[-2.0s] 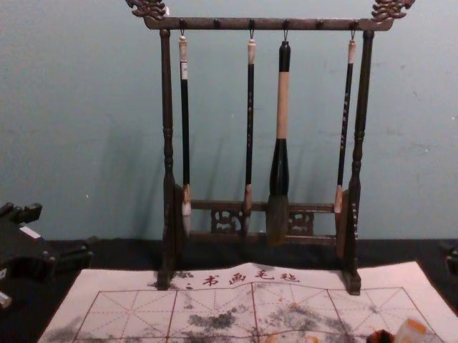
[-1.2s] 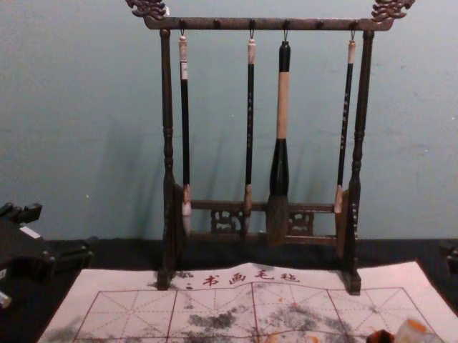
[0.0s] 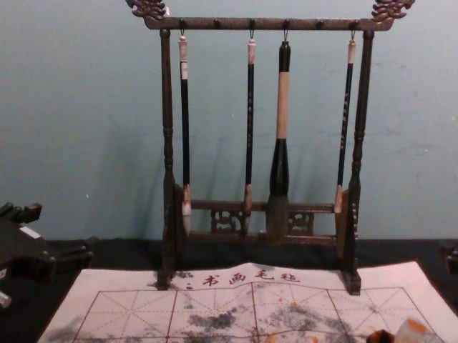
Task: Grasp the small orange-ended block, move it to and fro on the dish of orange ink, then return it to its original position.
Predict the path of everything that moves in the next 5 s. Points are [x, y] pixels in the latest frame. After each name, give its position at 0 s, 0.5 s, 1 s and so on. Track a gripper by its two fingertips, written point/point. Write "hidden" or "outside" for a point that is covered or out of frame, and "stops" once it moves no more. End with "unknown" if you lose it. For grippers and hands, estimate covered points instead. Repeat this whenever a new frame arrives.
robot's right gripper: [446, 245]/outside outside outside outside [438, 333]/outside [420, 340]/[449, 289] outside/[438, 295] outside/[435, 294] outside/[435, 294] [410, 335]/[430, 300] [420, 323]/[426, 311]

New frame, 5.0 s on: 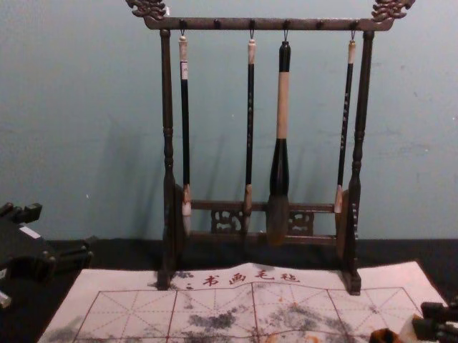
small orange-ended block: [406, 339] [406, 337] [406, 337] [404, 335] [412, 311] [398, 263] [355, 272] [315, 303] [293, 321] [277, 335] [268, 341]
robot's right gripper: [420, 323]/[426, 311] [424, 320]/[427, 315] [424, 320]/[427, 315] [422, 317]/[424, 311] [433, 292]/[435, 287] [427, 234]/[429, 228] [372, 241]/[375, 236] [329, 277]/[331, 271] [299, 299]/[301, 292] [282, 316]/[283, 309] [273, 333]/[274, 325]

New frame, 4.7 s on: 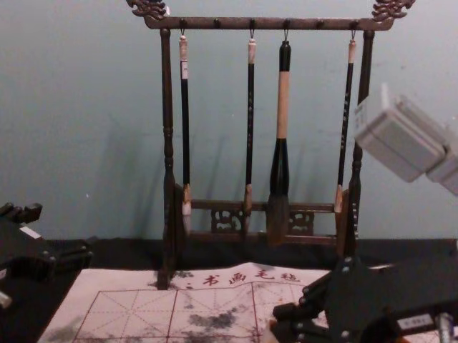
small orange-ended block: [270, 341] [267, 342] [263, 342] [271, 339] [290, 340] [292, 342] [277, 342] [273, 341] [275, 339] [285, 339] [295, 341]
robot's right gripper: [278, 325]/[279, 318] [270, 335]/[271, 327] [268, 334]/[269, 326] [277, 321]/[278, 314] [296, 322]/[297, 315] [299, 338]/[300, 330] [282, 342]/[282, 334] [274, 332]/[275, 324] [281, 320]/[282, 312] [296, 318]/[297, 311] [302, 326]/[303, 319]

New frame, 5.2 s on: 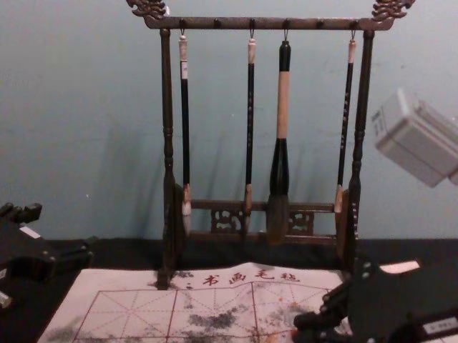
small orange-ended block: [294, 342] [277, 342] [270, 342] [277, 339] [288, 337] [292, 341] [281, 342] [272, 341] [272, 340] [278, 341] [283, 341]
robot's right gripper: [300, 335]/[301, 327] outside/[283, 337] [275, 331]/[276, 324] [282, 319]/[283, 312] [295, 317]/[296, 310] [300, 333]/[300, 325] [284, 342]/[285, 333] [274, 329]/[275, 322] [283, 317]/[284, 310] [300, 318]/[301, 311] [299, 327]/[299, 319]

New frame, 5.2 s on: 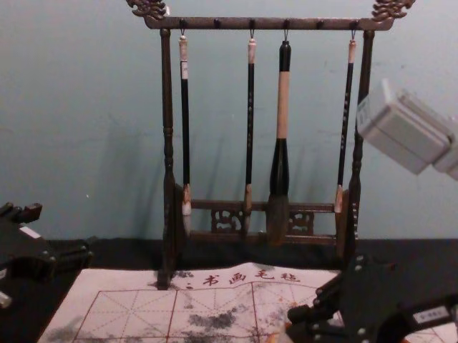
small orange-ended block: [286, 342] [290, 336] [319, 313] [377, 290] [409, 301] [417, 312] [412, 316] [404, 315] [402, 320] [399, 330] [397, 338]
robot's right gripper: [293, 329]/[294, 321] [295, 319]/[296, 312] [327, 285]/[328, 279] [391, 259]/[393, 253] [428, 273]/[429, 267] [434, 284]/[435, 278] [427, 287]/[428, 281] [418, 284]/[420, 279] [415, 289]/[417, 284] [409, 302]/[411, 297] [406, 319]/[408, 314]

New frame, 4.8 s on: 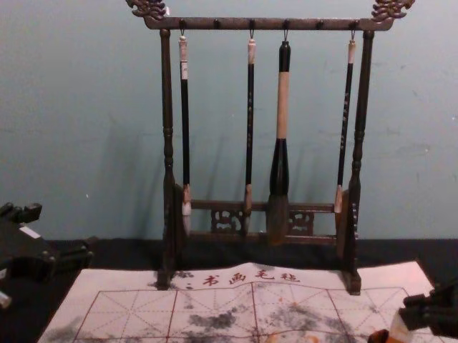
robot's right gripper: [407, 312]/[409, 307] [404, 323]/[406, 318] [403, 326]/[404, 321] [402, 328]/[404, 322] [402, 328]/[404, 322] [400, 332]/[404, 320] outside/[405, 309] outside/[410, 300] [383, 288]/[414, 241] [443, 256]/outside outside

